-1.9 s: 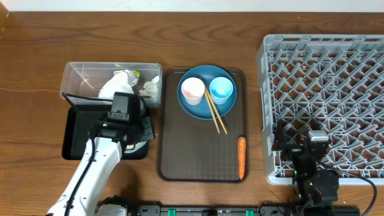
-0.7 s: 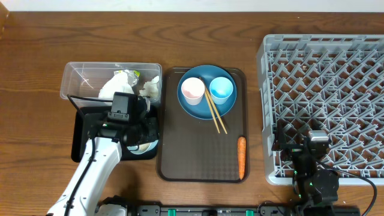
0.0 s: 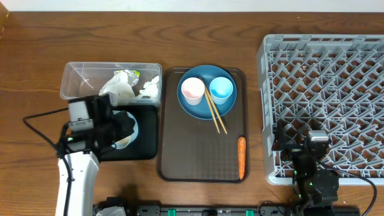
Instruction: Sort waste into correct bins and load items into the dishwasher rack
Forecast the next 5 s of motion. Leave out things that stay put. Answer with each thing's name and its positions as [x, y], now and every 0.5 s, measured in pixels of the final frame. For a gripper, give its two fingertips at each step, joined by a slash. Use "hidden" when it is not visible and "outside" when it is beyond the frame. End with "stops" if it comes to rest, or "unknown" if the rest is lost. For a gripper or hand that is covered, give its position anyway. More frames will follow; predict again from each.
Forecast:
light blue bowl: [119, 130] [120, 125] [121, 121] [123, 117] [125, 115] [127, 118] [128, 119] [130, 122] [132, 125] [137, 129] [158, 136]
white rice: [118, 132] [118, 135] [117, 138] [117, 141] [120, 139] stops
robot's left gripper: [132, 121]/[133, 120] [119, 118]/[120, 117] [118, 114]/[119, 114] [121, 111]/[121, 110] [122, 110]/[122, 110] [123, 112]/[123, 112] [123, 112]/[122, 112] [122, 113]/[122, 113] [122, 112]/[123, 112] [152, 126]/[153, 126] [178, 137]/[179, 137]

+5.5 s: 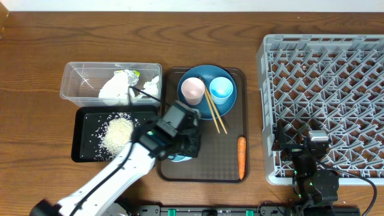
light blue bowl: [179, 143] [185, 147] stops
robot's left gripper: [199, 146]/[199, 146] [201, 148]/[204, 149] [198, 143]/[209, 145] [187, 140]/[211, 145] [194, 136]/[223, 145] [215, 142]/[245, 153] [227, 153]/[255, 166] [235, 154]/[256, 162] [232, 154]/[251, 160] [235, 152]/[251, 157] [234, 154]/[246, 157]

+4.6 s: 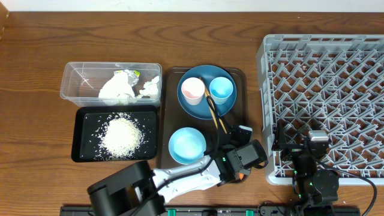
orange carrot: [241, 157] [239, 157] hidden hidden [225, 150] [172, 126] [145, 126] [124, 131] [130, 136] stops
robot's left gripper: [235, 152]/[250, 157] [234, 154]/[245, 157] [236, 155]/[242, 157] [239, 153]/[246, 155] [241, 143]/[248, 145] [186, 115]/[193, 114] [131, 121]/[136, 116] [123, 132]/[126, 127] [129, 138]/[132, 132] stops

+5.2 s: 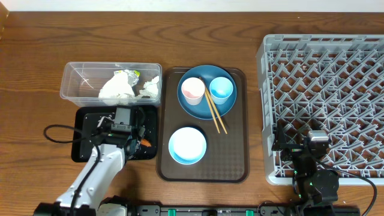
robot's left gripper: [131, 138]/[133, 133] [129, 135]/[134, 126] [128, 128]/[136, 120] [145, 148]/[158, 142] [144, 132]/[157, 126] [147, 119]/[168, 112] [145, 122]/[169, 114] [144, 128]/[170, 119] [143, 129]/[170, 120] [142, 132]/[170, 123] [142, 134]/[169, 124]
robot's right gripper: [279, 123]/[312, 122] [279, 123]/[312, 122] [279, 123]/[312, 122] [279, 123]/[312, 122] [279, 123]/[312, 122] [279, 123]/[312, 122] [279, 123]/[312, 122] [279, 123]/[312, 122] [279, 123]/[312, 122] [273, 124]/[303, 122] [273, 133]/[302, 129]

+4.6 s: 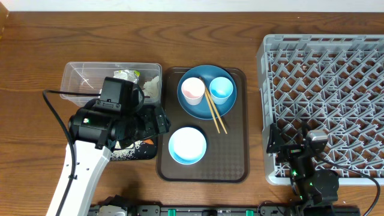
robot's left gripper: [142, 133]/[170, 123] [142, 134]/[169, 124] [141, 136]/[169, 126] [142, 151]/[162, 143] [145, 158]/[161, 152] [149, 148]/[161, 144] [151, 153]/[162, 149] [166, 151]/[178, 149] [164, 152]/[177, 149] [167, 152]/[177, 150] [168, 151]/[177, 149]
robot's right gripper: [272, 125]/[301, 122] [275, 135]/[305, 130] [274, 128]/[305, 127] [261, 136]/[288, 137] [261, 142]/[276, 141] [247, 147]/[261, 143] [232, 149]/[246, 145] [227, 150]/[239, 146] stops

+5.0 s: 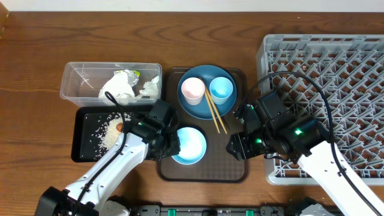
light blue bowl: [187, 146] [188, 146] [190, 146] [189, 146] [188, 149] [191, 153] [193, 158] [193, 158] [194, 157] [199, 148] [204, 139]
robot's left gripper: [168, 151]/[177, 149] [171, 150]/[180, 148] [171, 152]/[178, 150] [173, 153]/[175, 152] [172, 155]/[172, 155] [176, 158]/[177, 158] [179, 163]/[179, 163] [179, 163]/[180, 163] [179, 164]/[179, 164] [177, 161]/[186, 158] [177, 157]/[191, 154]
robot's right gripper: [227, 149]/[241, 145] [228, 149]/[242, 145] [228, 149]/[242, 145] [227, 150]/[244, 145] [224, 154]/[250, 147] [228, 149]/[239, 146] [216, 154]/[223, 150] [208, 154]/[215, 151] [211, 150]/[211, 150] [211, 144]/[211, 144] [220, 132]/[220, 132]

